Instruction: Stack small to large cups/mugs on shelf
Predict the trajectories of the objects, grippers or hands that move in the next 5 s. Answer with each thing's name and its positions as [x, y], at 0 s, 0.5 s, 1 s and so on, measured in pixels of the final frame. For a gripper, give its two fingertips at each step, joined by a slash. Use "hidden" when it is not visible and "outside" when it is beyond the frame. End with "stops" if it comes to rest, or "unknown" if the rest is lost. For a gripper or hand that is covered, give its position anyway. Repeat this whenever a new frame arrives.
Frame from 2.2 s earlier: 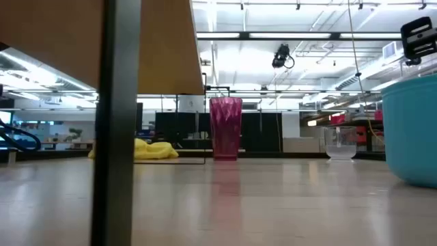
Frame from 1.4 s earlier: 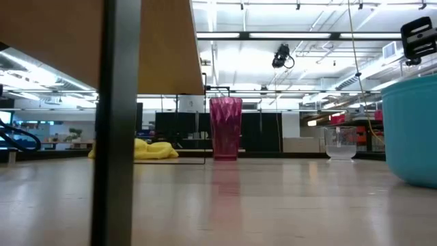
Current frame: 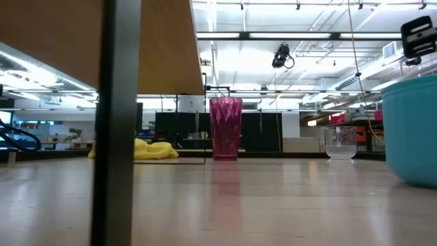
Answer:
left gripper: outside outside outside outside outside [205, 91]/[216, 85] [205, 100]/[215, 95] [206, 105]/[216, 101] [206, 105]/[216, 103] stops

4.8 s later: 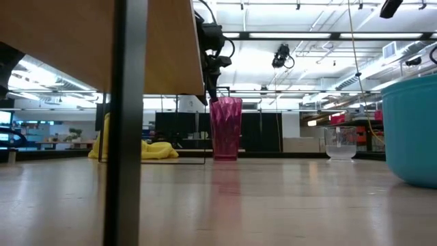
pink translucent tumbler: [225, 128] [225, 128] [225, 127] [225, 126] [225, 125] [218, 95] [208, 59] [201, 29] hidden hidden hidden
right gripper: outside outside outside outside outside outside outside outside [348, 8]/[352, 0] [345, 13]/[349, 2] [342, 19]/[344, 8]

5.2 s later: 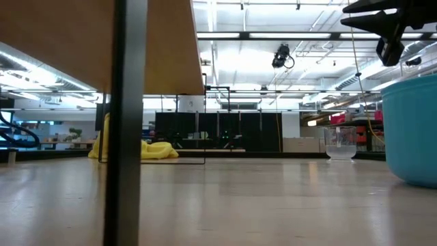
right gripper: [340, 22]/[343, 10] [340, 20]/[342, 10] [340, 20]/[342, 11] [341, 19]/[343, 10] [340, 19]/[341, 9] [326, 29]/[327, 19] [315, 38]/[317, 25] [315, 38]/[317, 20] [314, 32]/[316, 14] [312, 29]/[313, 13] [295, 42]/[295, 30]

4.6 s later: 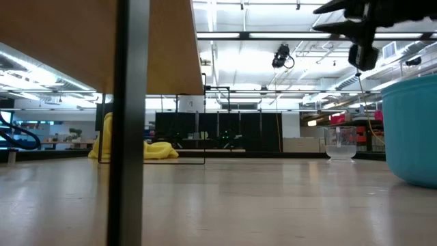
wooden shelf with black metal legs: [121, 72] [121, 72] [122, 72] [127, 72] [138, 72] [139, 72] [140, 72] [155, 72] [173, 72] [177, 72] [182, 72]
left gripper: outside outside [49, 76]/[53, 70] [64, 73]/[69, 69] [82, 77]/[87, 72] outside outside outside outside outside outside
right gripper: [312, 28]/[313, 12] [291, 46]/[290, 34] [274, 60]/[272, 52] [273, 57]/[272, 50] [273, 53]/[272, 46] [257, 77]/[256, 73] [231, 101]/[229, 97] [225, 107]/[223, 103] stops

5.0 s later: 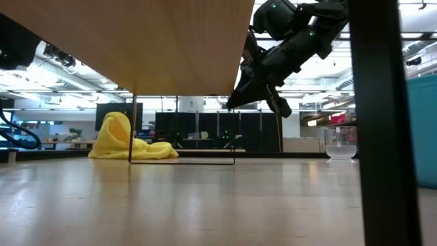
clear measuring cup: [340, 143] [340, 143] [340, 143] [340, 143] [340, 143] [340, 143] [340, 143] [339, 143] [333, 143] [325, 143] [316, 143]
left gripper: outside outside [30, 108]/[38, 107] [35, 107]/[43, 106] [40, 107]/[48, 105] [40, 107]/[48, 105] [40, 107]/[48, 105] [42, 107]/[50, 105] [44, 106]/[52, 104] stops
right gripper: [228, 109]/[226, 105] [281, 77]/[278, 71] [334, 45]/[330, 37] [356, 54]/[349, 49] [356, 83]/[347, 81] [355, 102]/[347, 101] [354, 121]/[346, 121] [351, 129]/[345, 127] [348, 131]/[341, 129] [344, 132]/[335, 131] [335, 131]/[327, 130]

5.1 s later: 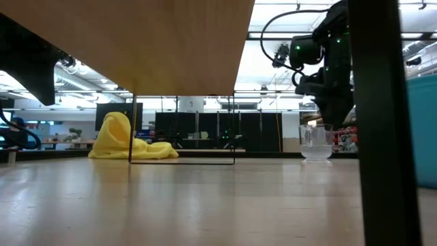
clear measuring cup: [316, 143] [318, 143] [318, 143] [318, 143] [314, 140] [320, 87] hidden hidden hidden hidden hidden
right gripper: [335, 131]/[328, 131] [329, 131]/[324, 131] [327, 132]/[322, 132] [327, 136]/[323, 136] [325, 135]/[321, 135] [331, 83]/[328, 83] outside outside outside outside outside

